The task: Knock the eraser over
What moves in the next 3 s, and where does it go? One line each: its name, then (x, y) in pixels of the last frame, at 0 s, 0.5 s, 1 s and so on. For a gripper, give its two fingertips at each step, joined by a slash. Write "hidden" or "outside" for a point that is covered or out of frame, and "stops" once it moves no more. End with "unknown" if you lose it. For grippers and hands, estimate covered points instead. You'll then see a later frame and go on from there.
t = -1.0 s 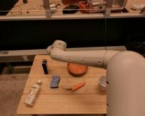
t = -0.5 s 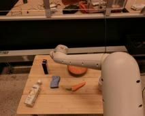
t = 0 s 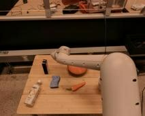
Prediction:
black eraser: (45, 67) (45, 67) (45, 67) (45, 67) (45, 69) (46, 79) (48, 82)
robot's right gripper: (53, 57)/(52, 57) (51, 57)/(51, 57) (49, 58)/(49, 58) (46, 59)/(45, 59) (45, 62)/(45, 61) (44, 68)/(43, 67) (43, 69)/(42, 69)

